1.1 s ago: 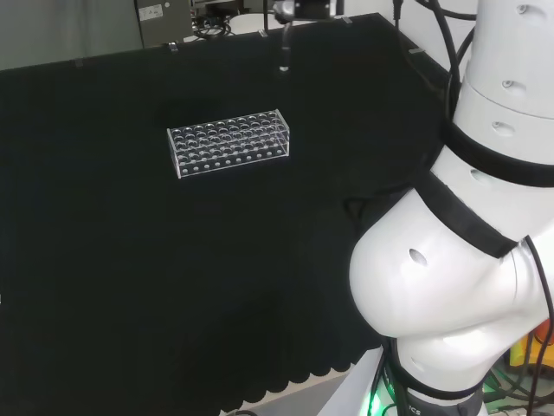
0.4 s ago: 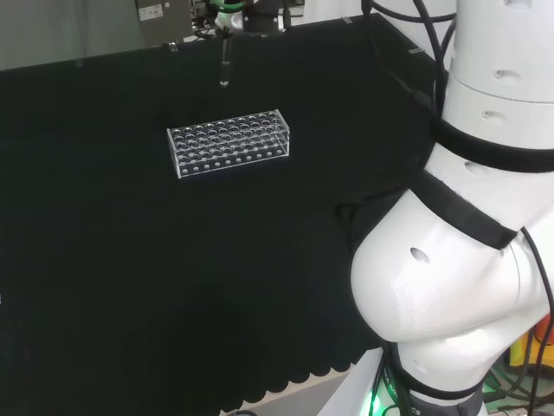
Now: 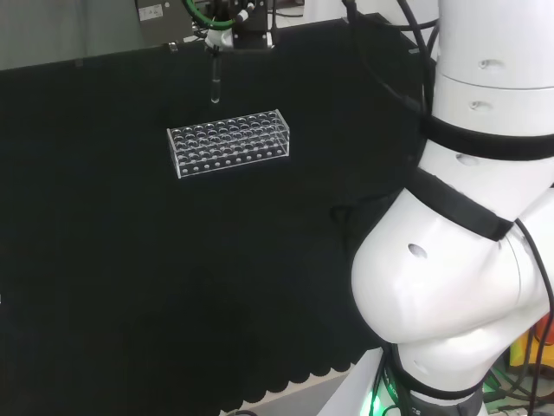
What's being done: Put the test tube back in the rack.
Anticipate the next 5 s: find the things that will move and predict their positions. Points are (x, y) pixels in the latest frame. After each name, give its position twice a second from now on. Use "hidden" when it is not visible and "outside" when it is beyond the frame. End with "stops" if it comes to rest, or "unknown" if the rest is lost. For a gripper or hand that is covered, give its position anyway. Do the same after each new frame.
clear glass test tube: (216, 75) (213, 91) (218, 98) (220, 99) (222, 100) (222, 99) (222, 94) (220, 98) (220, 102) (220, 105) (220, 109)
robot's hand: (216, 48) (212, 66) (217, 73) (222, 73) (221, 74) (219, 77) (219, 71) (217, 77) (215, 77) (217, 83) (216, 88)

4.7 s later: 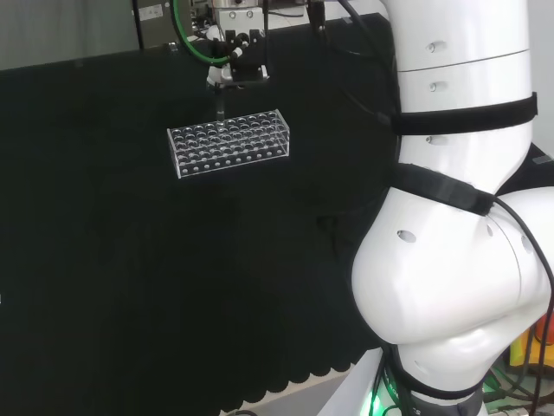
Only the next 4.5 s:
clear glass test tube: (220, 107) (219, 110) (219, 113) (220, 116) stops
robot's hand: (217, 86) (216, 90) (216, 93) (217, 99) (217, 107) (216, 113) (221, 114) (225, 113) (224, 92) (224, 59)

